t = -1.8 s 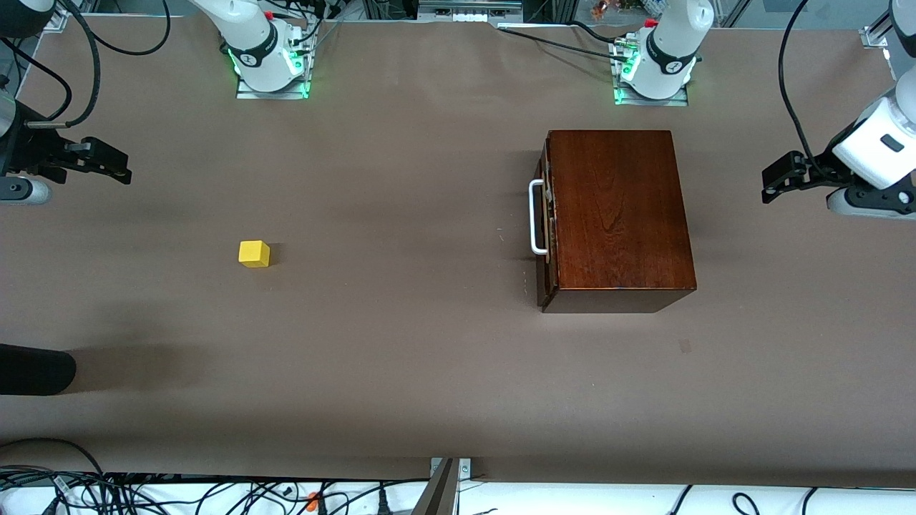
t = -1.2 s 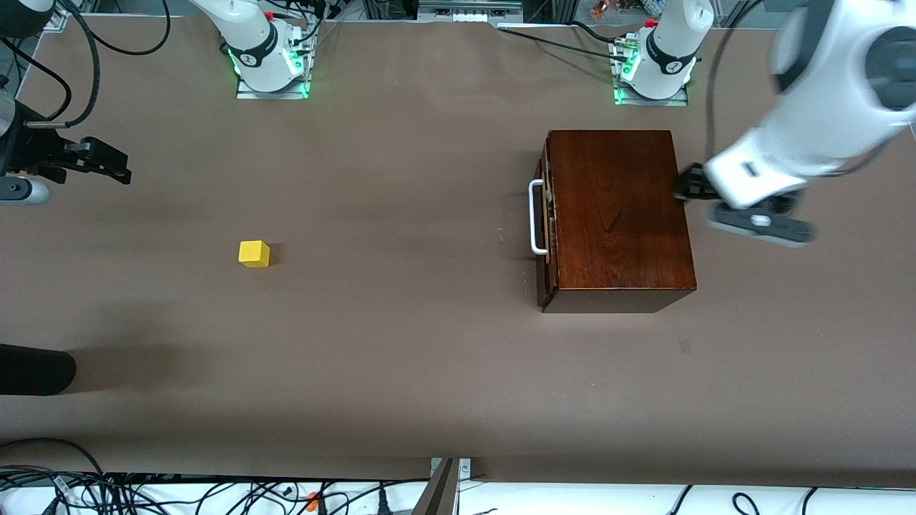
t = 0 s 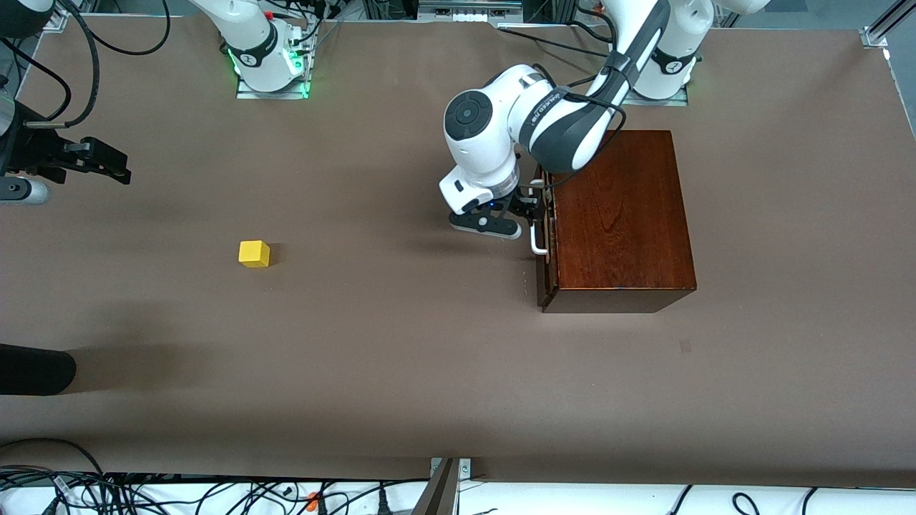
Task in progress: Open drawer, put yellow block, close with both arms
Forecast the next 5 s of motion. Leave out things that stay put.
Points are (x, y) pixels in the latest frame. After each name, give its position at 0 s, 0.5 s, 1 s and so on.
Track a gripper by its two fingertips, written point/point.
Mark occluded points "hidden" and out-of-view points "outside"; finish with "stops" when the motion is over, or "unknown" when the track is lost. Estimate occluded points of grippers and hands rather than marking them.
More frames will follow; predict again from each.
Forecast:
wooden drawer with white handle: (600, 217) (600, 217) (600, 217) (600, 217) (597, 217) (586, 217) (577, 217) (571, 217) (568, 217) (556, 217) (546, 217)
robot's left gripper: (489, 214)/(530, 221) (502, 220)/(542, 222) (506, 224)/(544, 224) (500, 223)/(538, 221) (497, 223)/(534, 220) (483, 222)/(521, 219) (471, 221)/(509, 219) (467, 221)/(505, 218) (467, 220)/(504, 218) (464, 212)/(501, 210) (444, 192)/(481, 190)
robot's right gripper: (66, 178)/(126, 179) (67, 178)/(126, 179) (61, 180)/(119, 183) (61, 185)/(117, 187) (77, 187)/(134, 187) (76, 194)/(133, 188) (90, 203)/(146, 196) (139, 247)/(188, 241) (181, 266)/(224, 260) (217, 274)/(256, 268) (227, 266)/(265, 261)

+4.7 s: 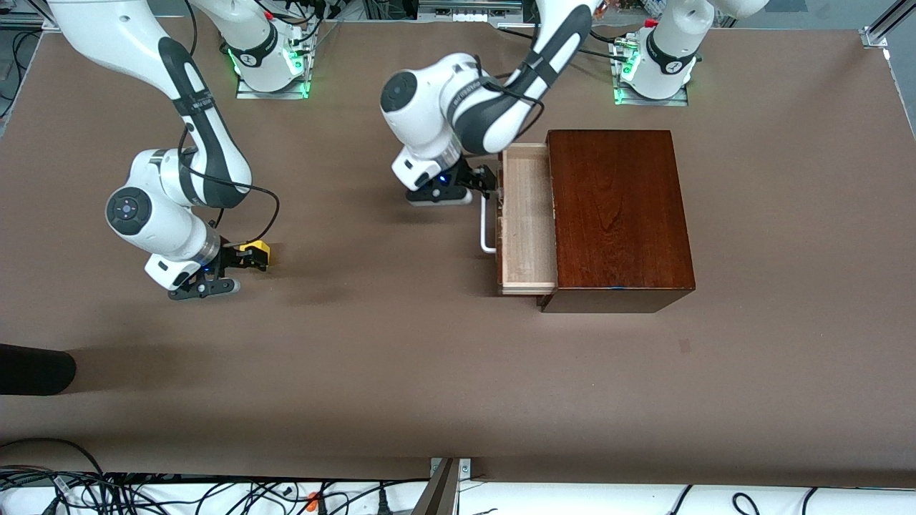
yellow block: (255, 253) (254, 253) (253, 253) (268, 252) (320, 238) (390, 206) (458, 169) (483, 169) (505, 171) (516, 180) (514, 189)
robot's left gripper: (449, 197)/(486, 195) (436, 189)/(474, 188) (454, 176)/(501, 171) (574, 204)/(630, 200) (674, 207)/(732, 212) (738, 193)/(799, 193) (745, 178)/(804, 182) (756, 176)/(815, 179) stops
robot's right gripper: (223, 273)/(261, 268) (230, 262)/(266, 257) (239, 257)/(262, 254) (244, 259)/(265, 255) (302, 241)/(324, 230) (385, 214)/(404, 196) (452, 177)/(466, 157) (499, 169)/(507, 149) (512, 174)/(517, 155) (518, 188)/(521, 169) (516, 196)/(518, 177)

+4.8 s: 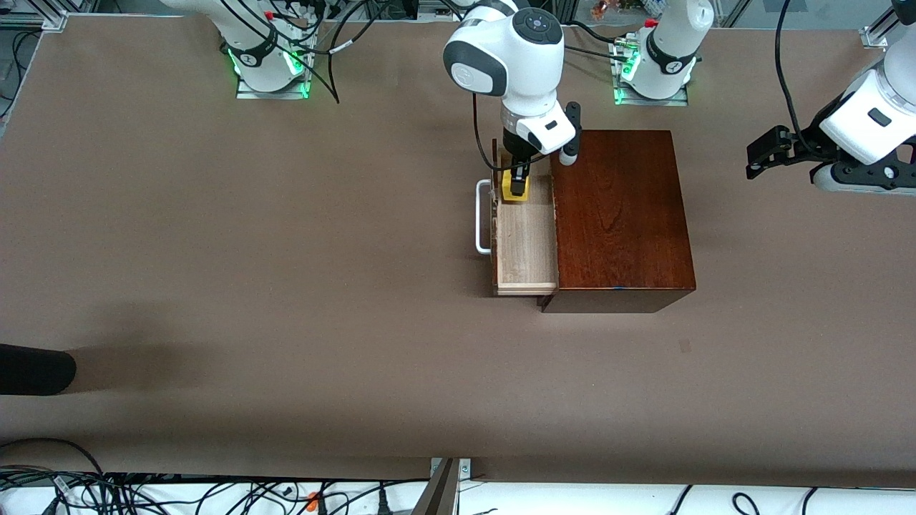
yellow block: (515, 186) (513, 192) (514, 197) (517, 197) (517, 197) (517, 197) (517, 197) (517, 197) (525, 197) (536, 197) (545, 197)
wooden drawer with white handle: (545, 217) (545, 217) (545, 217) (545, 217) (545, 217) (545, 217) (545, 217) (545, 217) (554, 217) (566, 217) (577, 217)
robot's left gripper: (750, 173)/(810, 177) (750, 173)/(809, 176) (741, 168)/(801, 174) (741, 166)/(800, 171) (728, 160)/(786, 166) (661, 137)/(706, 166) (550, 147)/(570, 193) (465, 173)/(469, 216) (462, 187)/(460, 225) (477, 192)/(473, 230) (505, 198)/(502, 237)
robot's right gripper: (517, 194)/(520, 174) (515, 201)/(517, 181) (515, 206)/(517, 186) (516, 212)/(520, 178) (499, 198)/(511, 160) (370, 254)/(406, 212) (207, 263)/(256, 225) (123, 202)/(180, 173) (126, 191)/(182, 174) (132, 200)/(187, 192) (127, 201)/(182, 194)

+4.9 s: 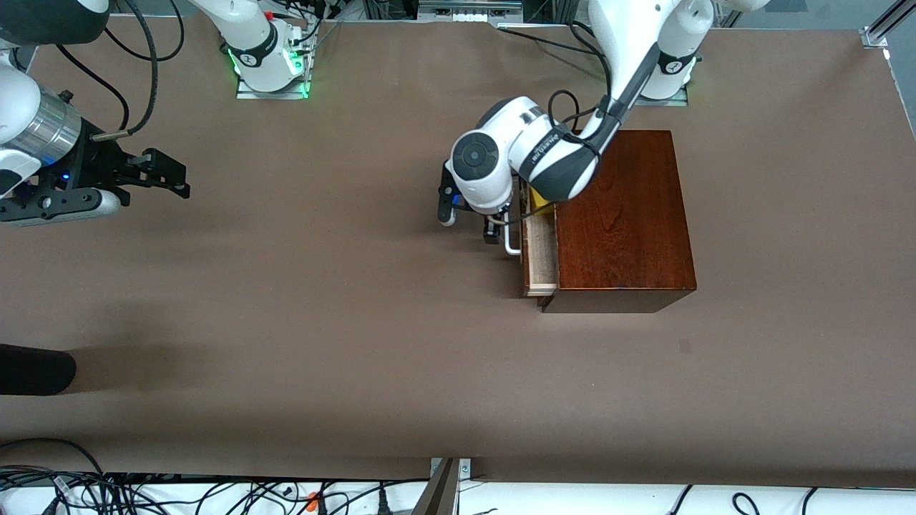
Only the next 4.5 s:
wooden drawer with white handle: (575, 217) (586, 217) (596, 217) stops
robot's left gripper: (499, 195)/(496, 234) (519, 205)/(518, 245) (521, 206)/(520, 245) (523, 205)/(522, 245) (527, 206)/(526, 245) (531, 183)/(542, 225) (611, 168)/(649, 206) (705, 192)/(766, 209) (756, 180)/(814, 185) (747, 174)/(806, 181)
robot's right gripper: (130, 200)/(185, 193) (113, 201)/(169, 196) (110, 201)/(166, 195) (112, 201)/(168, 195) (111, 200)/(167, 195) (110, 200)/(166, 195) (105, 200)/(162, 195) stops

